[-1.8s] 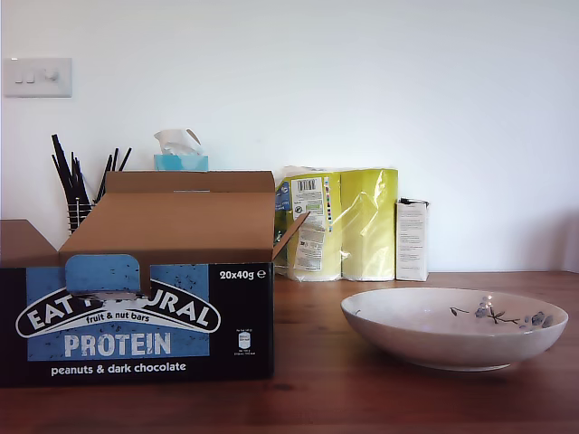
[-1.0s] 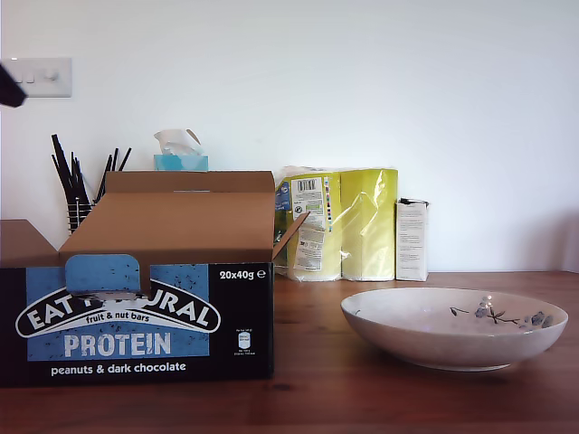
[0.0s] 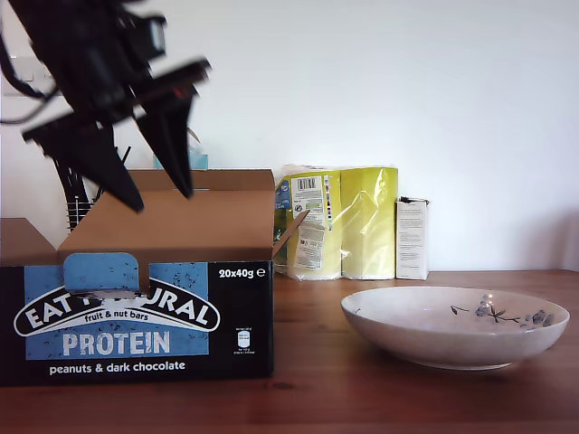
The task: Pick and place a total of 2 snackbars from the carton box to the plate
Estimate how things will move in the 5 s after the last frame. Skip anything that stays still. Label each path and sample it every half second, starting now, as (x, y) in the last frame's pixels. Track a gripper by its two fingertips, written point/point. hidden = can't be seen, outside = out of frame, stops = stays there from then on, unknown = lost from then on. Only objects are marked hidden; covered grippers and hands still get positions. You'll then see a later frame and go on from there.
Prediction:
blue wrapped snack bar: hidden hidden hidden hidden hidden (204, 200) (356, 150) (435, 226) (463, 299) (472, 320) (472, 322)
black robot gripper: (139, 210)/(189, 196) (146, 254)/(201, 239) (152, 285)/(210, 271) (156, 266)/(207, 256) (160, 246)/(204, 240) (195, 198)/(233, 195) (344, 146)/(381, 140) (422, 219)/(459, 217) (441, 267)/(483, 268) (462, 237)/(488, 235) (417, 213)/(437, 208)

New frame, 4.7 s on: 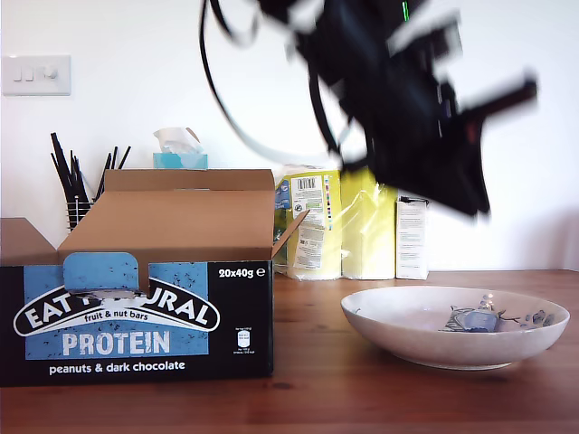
blue wrapped snack bar: hidden hidden hidden hidden hidden hidden hidden hidden (219, 190) (323, 154) (411, 189)
black robot gripper: (474, 215)/(487, 212) (379, 212)/(404, 206) (283, 208)/(322, 201) (207, 222)/(258, 212) (204, 275)/(261, 267) (201, 290)/(261, 282) (201, 300)/(259, 292) (207, 297)/(247, 291) (203, 208)/(239, 206) (306, 156)/(339, 151) (395, 192)/(429, 187)

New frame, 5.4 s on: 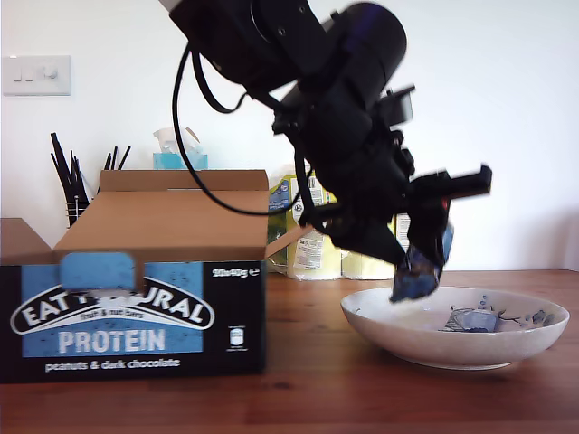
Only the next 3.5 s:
blue wrapped snack bar: (422, 266) (422, 282) (427, 318) stops
black robot gripper: (406, 264)/(441, 264) (408, 278)/(444, 278) (426, 229)/(456, 224) (355, 189)/(370, 185) (248, 151)/(253, 147) (117, 125)/(123, 118) outside outside

